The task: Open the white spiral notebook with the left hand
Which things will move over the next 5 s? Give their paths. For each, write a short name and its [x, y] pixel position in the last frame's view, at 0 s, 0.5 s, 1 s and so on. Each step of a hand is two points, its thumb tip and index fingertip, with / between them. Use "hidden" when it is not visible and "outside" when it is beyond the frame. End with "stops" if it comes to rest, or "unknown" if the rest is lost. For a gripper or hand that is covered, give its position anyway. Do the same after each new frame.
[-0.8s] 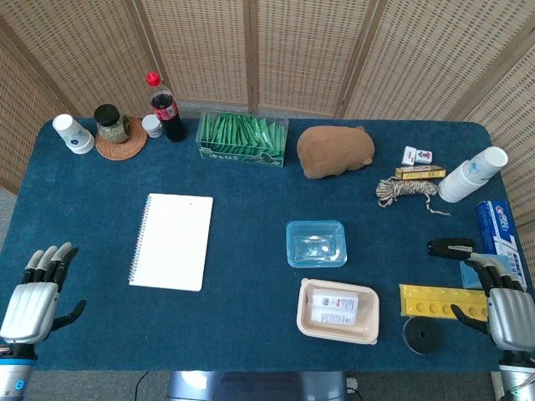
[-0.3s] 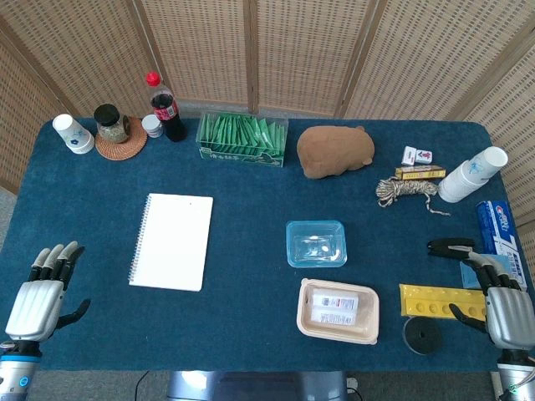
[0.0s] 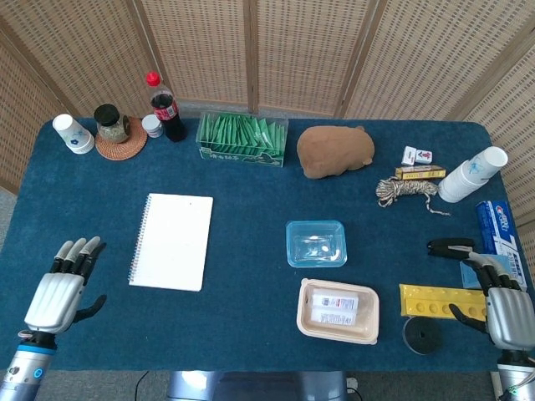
white spiral notebook: [171, 242] [171, 242] [171, 242] [171, 242] [171, 242] [171, 238] [171, 234] [170, 230] [169, 228] [154, 227] [140, 232]
left robot hand: [104, 297]/[104, 243] [149, 297]/[163, 248] [175, 295]/[193, 249] [182, 293]/[200, 249] [188, 290]/[206, 248] [191, 284]/[206, 246] [189, 278]/[205, 242] [178, 272]/[191, 235] [157, 267]/[162, 231] [114, 267]/[111, 237] [66, 277]/[57, 247]
right robot hand: [450, 305]/[464, 260] [458, 307]/[472, 262] [464, 308]/[480, 264] [470, 311]/[488, 266] [476, 313]/[495, 268] [479, 313]/[498, 269] [481, 312]/[501, 268] [482, 311]/[504, 268] [483, 310]/[505, 266] [481, 308]/[503, 265] [475, 306]/[497, 262]

